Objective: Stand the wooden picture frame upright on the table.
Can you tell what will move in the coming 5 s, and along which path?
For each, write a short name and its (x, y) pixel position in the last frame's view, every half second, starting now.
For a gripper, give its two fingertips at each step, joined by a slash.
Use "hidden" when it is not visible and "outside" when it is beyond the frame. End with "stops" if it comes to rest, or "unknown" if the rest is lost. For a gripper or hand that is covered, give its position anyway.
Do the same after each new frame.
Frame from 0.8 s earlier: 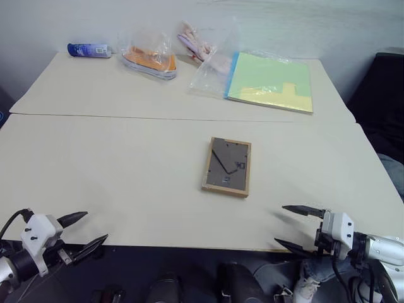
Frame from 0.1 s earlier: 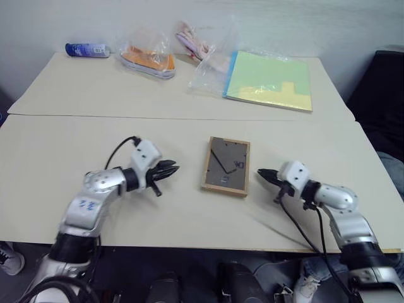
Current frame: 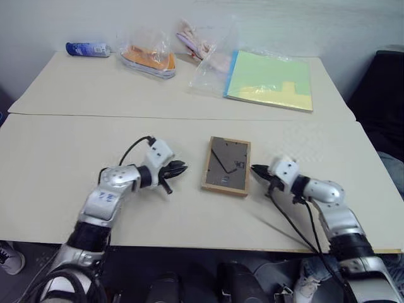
wooden picture frame: (227, 167) (219, 173) (211, 179) (217, 179) (219, 178) (216, 167) (214, 154) (217, 155) (219, 156) (218, 161) (214, 169)
left gripper: (186, 163)/(188, 167) (172, 179)/(177, 184) (158, 195)/(166, 201) (190, 190)/(195, 190) (206, 187)/(212, 185) (202, 180)/(206, 177) (197, 167)/(201, 166) (198, 167)/(203, 168) (199, 167)/(204, 170) (198, 170)/(203, 171) (194, 176)/(198, 173)
right gripper: (251, 165)/(251, 167) (249, 175)/(249, 177) (247, 185)/(247, 187) (240, 191)/(240, 193) (239, 192)/(239, 194) (246, 183)/(243, 194) (242, 155)/(235, 181) (232, 154)/(224, 180) (222, 152)/(213, 178) (231, 146)/(223, 178) (244, 144)/(238, 179)

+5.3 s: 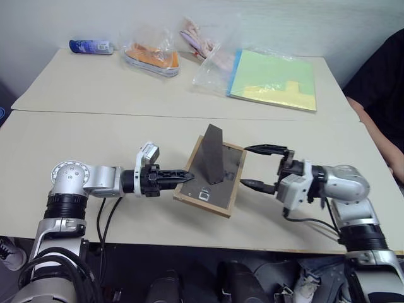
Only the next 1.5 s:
wooden picture frame: (211, 176) (215, 174) (235, 151) (243, 151)
left gripper: (191, 179)/(194, 175) (196, 177)/(199, 174) (139, 165)/(143, 157) (154, 170)/(163, 199)
right gripper: (244, 148)/(240, 181) (230, 164)/(231, 178) (240, 151)/(237, 162) (247, 163)/(244, 167)

